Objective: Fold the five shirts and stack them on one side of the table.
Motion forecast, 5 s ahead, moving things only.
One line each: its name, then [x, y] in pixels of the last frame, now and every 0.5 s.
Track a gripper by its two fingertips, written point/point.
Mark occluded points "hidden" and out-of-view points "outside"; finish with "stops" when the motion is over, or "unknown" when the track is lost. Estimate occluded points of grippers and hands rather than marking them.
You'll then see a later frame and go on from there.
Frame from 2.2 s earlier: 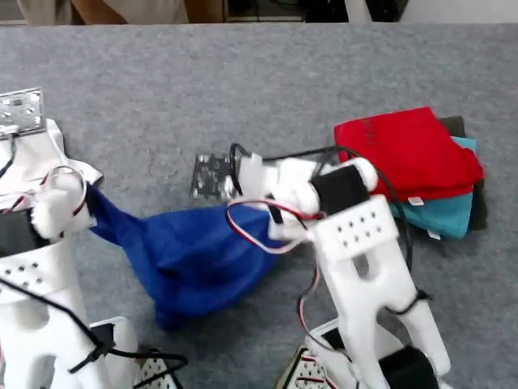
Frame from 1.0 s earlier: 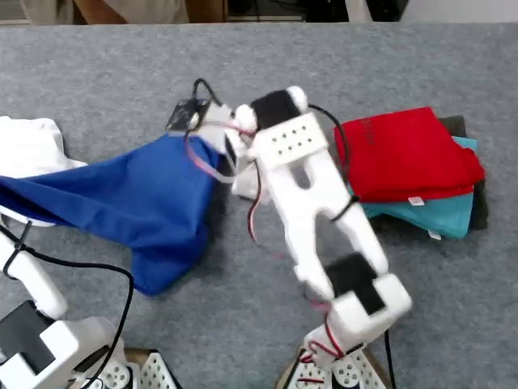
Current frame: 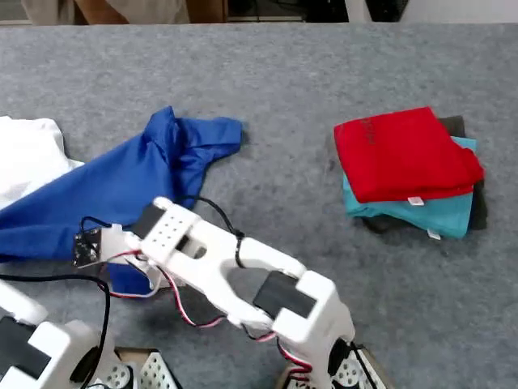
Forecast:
blue T-shirt: [117, 198] [122, 203] [126, 209] [124, 204] [125, 204] [125, 204] [125, 202] stops
right gripper: [142, 277]/[142, 261] [150, 263]/[150, 251] [157, 249]/[157, 241] [146, 214]/[147, 204] [165, 233]/[164, 215] [178, 255]/[175, 238] [172, 237]/[169, 223] [163, 204]/[162, 196] [159, 177]/[163, 164] [167, 230]/[168, 211] [167, 232]/[168, 213]

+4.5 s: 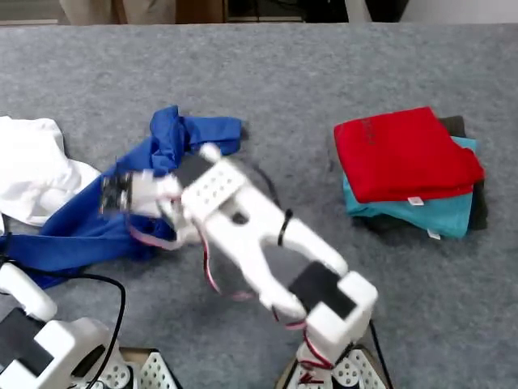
right gripper: [167, 230]/[168, 211] [167, 232]/[168, 213] [167, 234]/[167, 216] [167, 237]/[167, 219] [168, 232]/[168, 214] [168, 232]/[168, 214] [165, 232]/[165, 214] [168, 230]/[167, 213] [171, 236]/[166, 219] [165, 226]/[160, 208] [162, 217]/[157, 200]

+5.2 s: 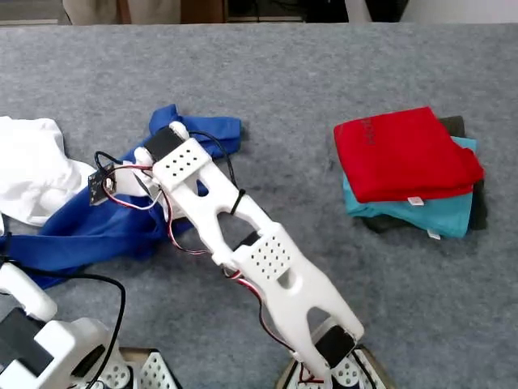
blue T-shirt: [125, 199] [125, 199] [125, 199] [125, 198] [125, 198] [124, 197] [124, 196] [124, 195] [118, 196] [203, 279] [260, 322]
right gripper: [162, 214]/[157, 198] [162, 212]/[157, 198] [161, 205]/[157, 192] [161, 197]/[158, 186] [160, 190]/[158, 182] [160, 190]/[159, 183] [160, 186]/[159, 181] [156, 166]/[156, 161] [151, 135]/[151, 130] outside outside

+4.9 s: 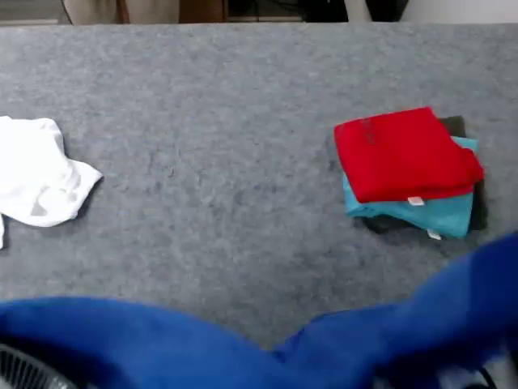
blue T-shirt: [271, 344] [217, 233] [188, 166] [197, 183] [205, 216] [208, 222] [208, 223] [212, 224] [214, 225] [212, 225] [209, 225]
left gripper: outside outside [15, 107]/[20, 106] [36, 118]/[40, 118] [59, 180]/[64, 180] [72, 221]/[77, 221] [69, 242]/[74, 242] [81, 254]/[86, 254] [83, 257]/[101, 264] [84, 238]/[105, 242] [86, 212]/[107, 212]
right gripper: outside outside [254, 36]/[259, 33] [269, 54]/[274, 50] [271, 119]/[276, 115] [296, 200]/[300, 196] [306, 259]/[311, 255] [304, 281]/[307, 276] [300, 294]/[306, 279] [278, 275]/[285, 257] [251, 248]/[259, 230]

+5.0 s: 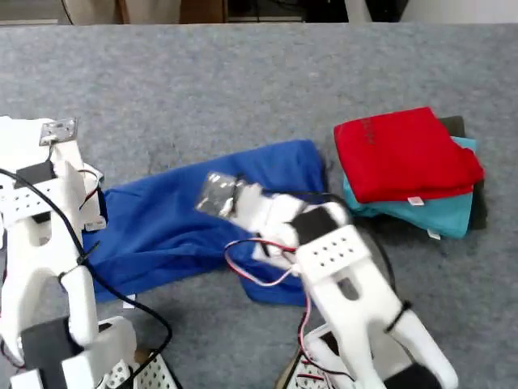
left gripper: [86, 212]/[107, 212] [71, 217]/[91, 216] [68, 218]/[88, 216] [65, 220]/[84, 217] [61, 219]/[81, 215] [56, 215]/[76, 209] [51, 208]/[70, 202] [86, 218]/[107, 216] [97, 236]/[118, 237] [103, 247]/[124, 247] [110, 256]/[130, 255]
right gripper: [251, 248]/[259, 230] [246, 305]/[244, 285] [245, 305]/[243, 287] [245, 305]/[242, 288] [253, 274]/[253, 259] [275, 198]/[283, 186] [292, 142]/[307, 132] [286, 156]/[300, 146] [291, 180]/[304, 171] [294, 184]/[307, 176] [288, 165]/[301, 157]

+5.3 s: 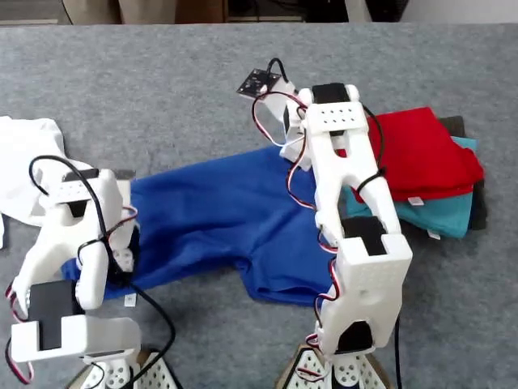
blue T-shirt: [209, 225] [209, 227] [208, 227] [206, 225] [203, 223] [193, 222] [193, 222] [193, 222] [193, 223] [191, 223] [186, 219]
white T-shirt: [40, 172] [40, 172] [40, 172] [39, 171] [37, 168] [32, 164] stops
left gripper: [113, 274]/[131, 274] [108, 291]/[120, 293] [76, 218]/[90, 214] [67, 201]/[78, 196] [62, 199]/[69, 196] [44, 189]/[52, 185] [39, 199]/[54, 192] [40, 205]/[56, 199] [42, 211]/[58, 205] [41, 211]/[57, 205] [37, 206]/[53, 199]
right gripper: [287, 159]/[299, 151] [295, 147]/[305, 140] [295, 153]/[302, 148] [301, 152]/[308, 147] [306, 152]/[314, 146] [294, 185]/[302, 171] [262, 269]/[259, 250] [253, 284]/[251, 271] [245, 300]/[242, 291] [242, 287]/[241, 282] [246, 246]/[245, 241]

